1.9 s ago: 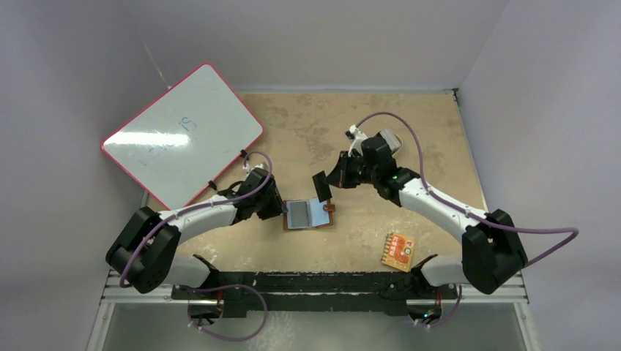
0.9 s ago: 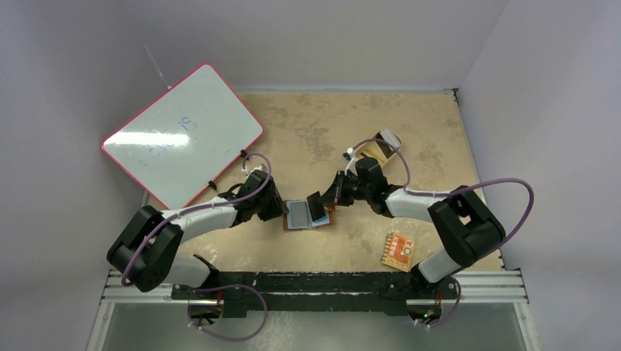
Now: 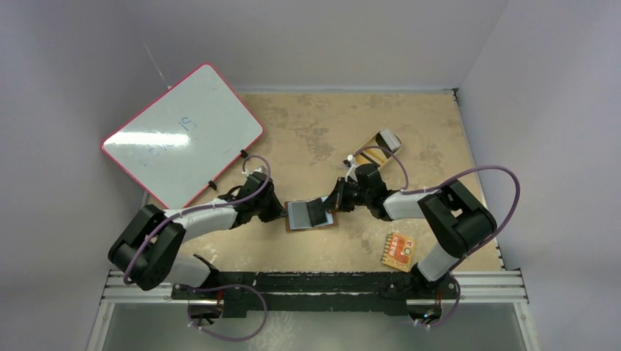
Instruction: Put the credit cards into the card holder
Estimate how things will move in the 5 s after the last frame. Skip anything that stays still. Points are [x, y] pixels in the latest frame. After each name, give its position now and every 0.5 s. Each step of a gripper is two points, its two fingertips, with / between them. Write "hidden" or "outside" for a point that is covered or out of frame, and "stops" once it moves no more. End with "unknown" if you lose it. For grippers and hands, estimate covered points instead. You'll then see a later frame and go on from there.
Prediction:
black credit card: [316, 212] [316, 212] [314, 212] [312, 213] [310, 213] [306, 214] [302, 215] [299, 214] stops
robot's left gripper: [286, 213]/[287, 213] [286, 213]/[287, 213] [287, 214]/[287, 213] [286, 214]/[287, 213] [286, 214]/[286, 213] [285, 213]/[286, 212] [285, 212]/[286, 212] [286, 210]/[287, 209] [284, 211]/[285, 210] [276, 208]/[284, 205] [270, 203]/[288, 198]
robot's right gripper: [320, 206]/[320, 206] [318, 207]/[318, 207] [317, 205]/[317, 205] [313, 208]/[314, 208] [308, 207]/[316, 208] [302, 208]/[310, 209] [299, 208]/[307, 211] [301, 210]/[306, 211] [302, 209]/[310, 211] [316, 164]/[331, 162] [365, 145]/[383, 142]

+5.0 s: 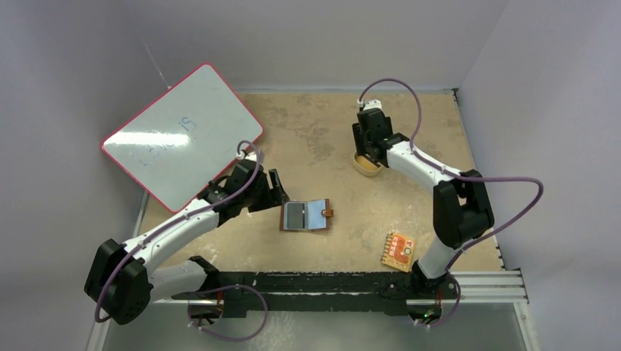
black credit card: hidden hidden hidden hidden hidden hidden [369, 128] [341, 146] [325, 151] [313, 155] [310, 166]
robot's left gripper: [270, 203]/[288, 198] [268, 205]/[287, 202] [268, 204]/[287, 201] [268, 204]/[287, 200] [269, 203]/[288, 200] [269, 203]/[288, 200] [269, 203]/[288, 199] [287, 189]/[300, 181] [301, 164]/[306, 157] [305, 154]/[306, 152] [302, 161]/[302, 161]
robot's right gripper: [366, 146]/[384, 142] [382, 147]/[399, 141] [388, 146]/[400, 141] [390, 144]/[400, 140] [392, 143]/[398, 141] [393, 138]/[394, 138] [374, 134]/[374, 134] [347, 158]/[347, 158] [327, 161]/[327, 161] [323, 164]/[323, 164] [324, 170]/[328, 173]

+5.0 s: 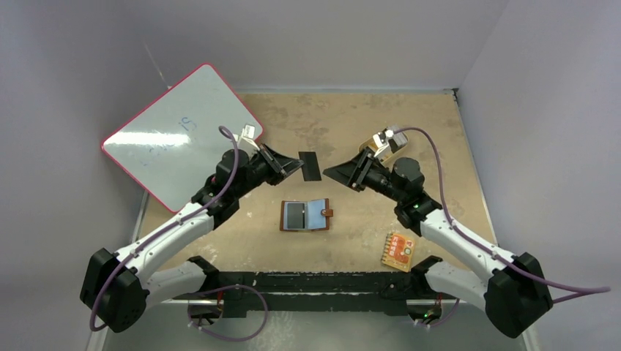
black credit card: [310, 166] [300, 199] [300, 209] [301, 214] stops
robot's left gripper: [302, 162]/[302, 161] [294, 193]/[295, 193] [294, 206]/[295, 206] [298, 207]/[298, 207] [297, 211]/[298, 210] [294, 208]/[295, 208] [296, 208]/[297, 208] stops
robot's right gripper: [324, 171]/[328, 173] [318, 192]/[326, 194] [314, 198]/[322, 197] [322, 203]/[325, 203] stops

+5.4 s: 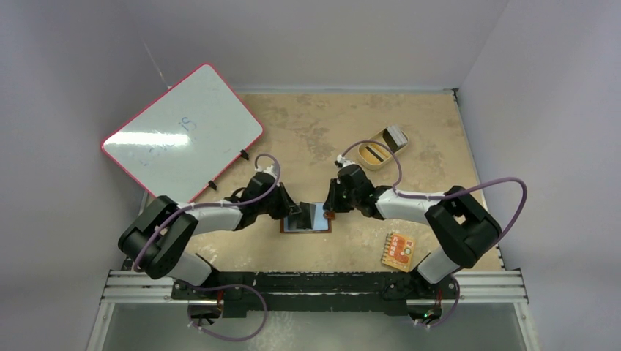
robot's left gripper: [300, 210]/[301, 210] [301, 211]/[302, 211] [297, 210]/[302, 207] [298, 211]/[304, 208] [302, 213]/[309, 210] [307, 214]/[314, 211] [308, 214]/[316, 210] [288, 201]/[297, 197] [273, 211]/[283, 207] [277, 217]/[284, 215] [280, 218]/[286, 216]
robot's right gripper: [324, 207]/[326, 207] [325, 211]/[328, 211] [326, 209]/[334, 210] [326, 215]/[333, 215] [326, 215]/[332, 216] [326, 216]/[332, 217] [325, 217]/[332, 217] [314, 215]/[325, 215] [305, 221]/[320, 220] [313, 219]/[330, 219] [312, 218]/[330, 218]

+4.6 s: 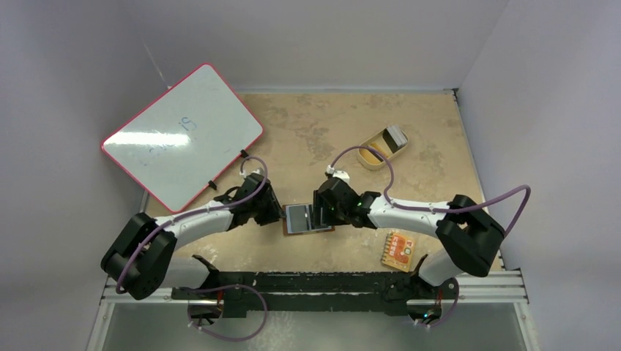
black credit card: [318, 217] [317, 216] [315, 215] [311, 214] [305, 213] [299, 218] stops
robot's left gripper: [278, 218]/[285, 215] [281, 218]/[286, 216] [282, 218]/[285, 216] [283, 218]/[285, 216] [283, 218]/[285, 216] [282, 218]/[285, 217] [278, 217]/[283, 214] [294, 214]/[298, 213] [290, 210]/[296, 208] [272, 195]/[289, 191] [264, 197]/[284, 193]
robot's right gripper: [313, 219]/[331, 218] [311, 218]/[328, 218] [307, 214]/[324, 214] [299, 215]/[315, 213] [300, 216]/[307, 215] [307, 216]/[308, 216] [321, 211]/[330, 210] [345, 162]/[361, 161] [373, 145]/[391, 142] [390, 142]/[408, 137] [392, 139]/[406, 134]

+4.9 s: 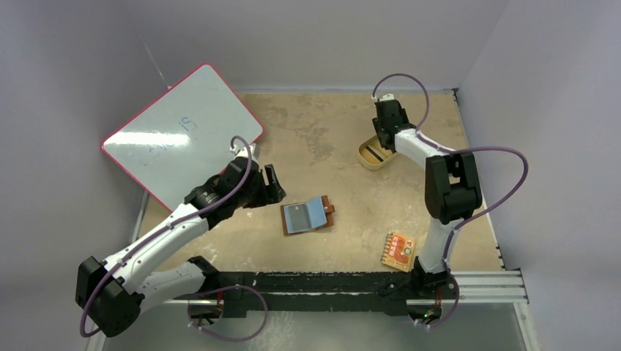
black credit card: hidden hidden hidden hidden [378, 132] [345, 158] [318, 184] [311, 202] [310, 210] stops
robot's left gripper: [265, 197]/[284, 193] [264, 197]/[283, 194] [264, 197]/[283, 194] [264, 197]/[284, 194] [266, 199]/[285, 195] [277, 203]/[287, 200] [285, 208]/[286, 208] [285, 215]/[286, 215] stops
robot's right gripper: [392, 139]/[407, 134] [398, 139]/[404, 137] [400, 137]/[403, 136] [397, 134]/[397, 134] [382, 137]/[382, 137] [353, 159]/[353, 159] [322, 186]/[322, 186] [316, 206]/[316, 206] [316, 212]/[316, 212] [317, 215]/[317, 215] [320, 215]/[320, 215]

